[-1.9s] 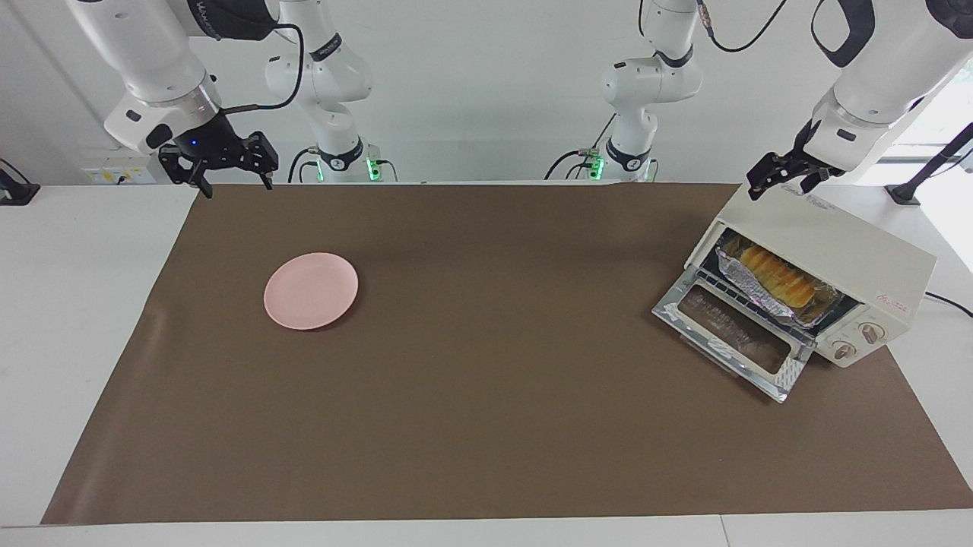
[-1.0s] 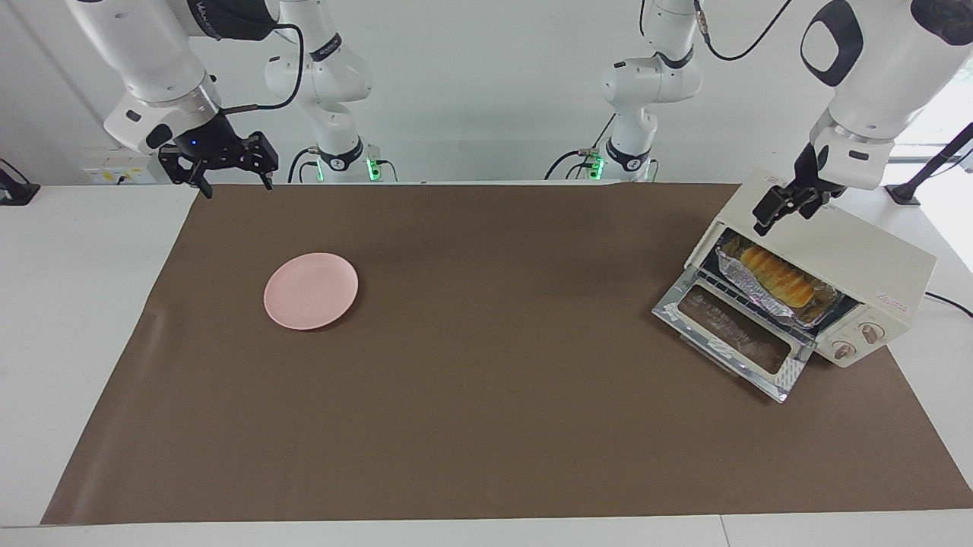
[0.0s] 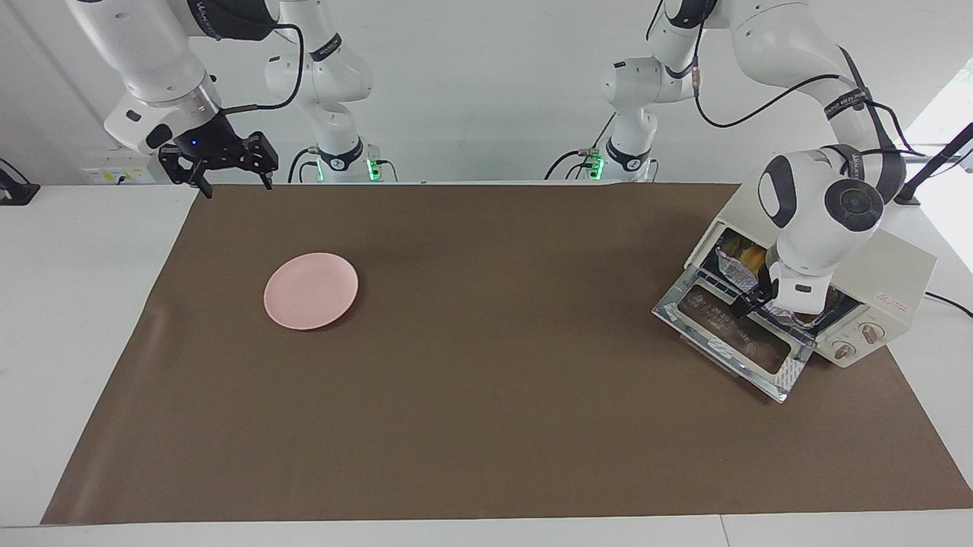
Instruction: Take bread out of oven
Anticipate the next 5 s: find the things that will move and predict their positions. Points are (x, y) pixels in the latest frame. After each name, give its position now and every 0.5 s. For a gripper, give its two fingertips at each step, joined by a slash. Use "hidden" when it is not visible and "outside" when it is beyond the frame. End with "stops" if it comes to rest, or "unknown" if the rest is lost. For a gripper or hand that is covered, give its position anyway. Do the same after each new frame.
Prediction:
foil tray: (774, 281) (774, 281) (771, 283) (750, 293) (671, 327) (593, 342) (551, 344) (543, 343) stops
ridged yellow bread loaf: (777, 277) (777, 277) (774, 280) (752, 294) (673, 329) (595, 344) (554, 345) stops
robot's left gripper: (742, 315)/(777, 293) (736, 314)/(769, 292) (752, 305)/(758, 300) (742, 311)/(742, 311) (644, 346)/(645, 345) (545, 360)/(546, 360) (514, 357)/(515, 357) (518, 361)/(540, 356) (677, 328)/(718, 308) (762, 270)/(805, 258) (763, 211)/(805, 203)
robot's right gripper: (210, 193)/(266, 186) (210, 193)/(266, 186) (211, 192)/(267, 185) (212, 192)/(268, 184) (212, 192)/(268, 184) (212, 192)/(267, 184) (210, 191)/(265, 184) (210, 190)/(265, 183) (241, 208)/(297, 197) (357, 263)/(405, 246) (443, 295)/(485, 277)

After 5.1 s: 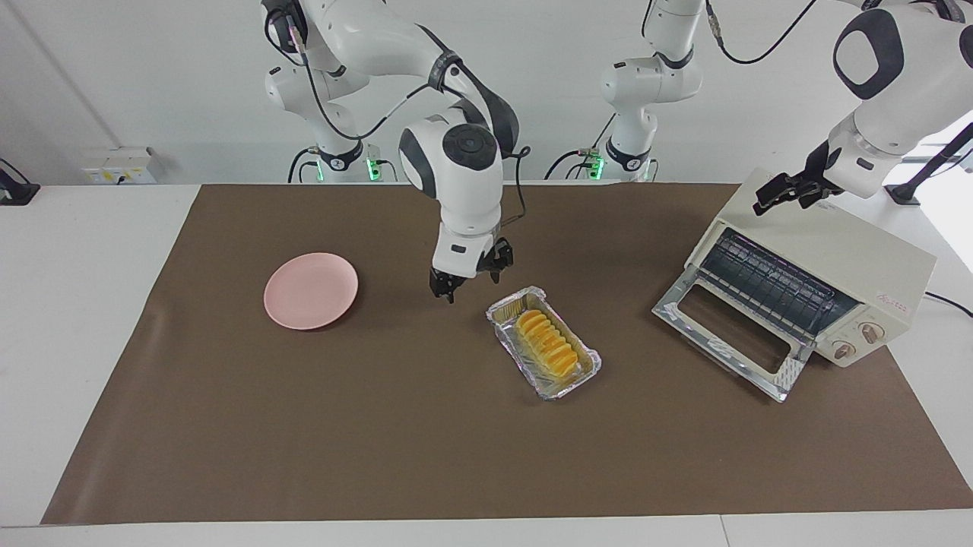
foil tray: (543, 342) (543, 342) (543, 342) (543, 342) (537, 343) (463, 368) (366, 398) (315, 419) (296, 426) stops
ridged yellow bread loaf: (547, 343) (547, 343) (547, 343) (549, 345) (542, 345) (468, 368) (376, 399) (330, 420) (314, 428) stops
robot's left gripper: (761, 210)/(804, 203) (756, 212)/(799, 206) (750, 212)/(794, 207) (730, 213)/(776, 210) stops
robot's right gripper: (449, 300)/(491, 282) (471, 337)/(512, 320) (482, 354)/(521, 336) (497, 358)/(523, 345) (509, 354)/(509, 353) (434, 359)/(435, 359) (287, 404)/(288, 403) (266, 418)/(267, 418) (247, 410)/(278, 405) (261, 407)/(314, 397) (269, 417)/(321, 408)

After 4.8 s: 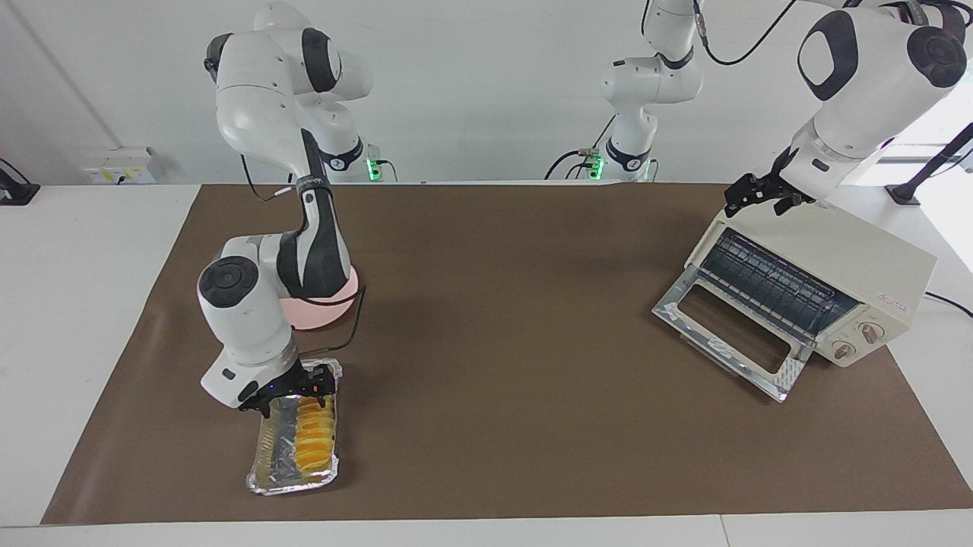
ridged yellow bread loaf: (313, 428) (313, 429) (309, 433) (302, 427) (294, 378) (297, 300) (311, 286) stops
robot's right gripper: (267, 414)/(318, 405) (275, 422)/(325, 414) (289, 424)/(311, 420) (298, 416)/(302, 416) (281, 361)/(285, 360) (292, 284)/(296, 284) (311, 273)/(315, 273) (308, 278)/(324, 277) (261, 244)/(309, 241) (232, 207)/(287, 199) (203, 215)/(259, 208)

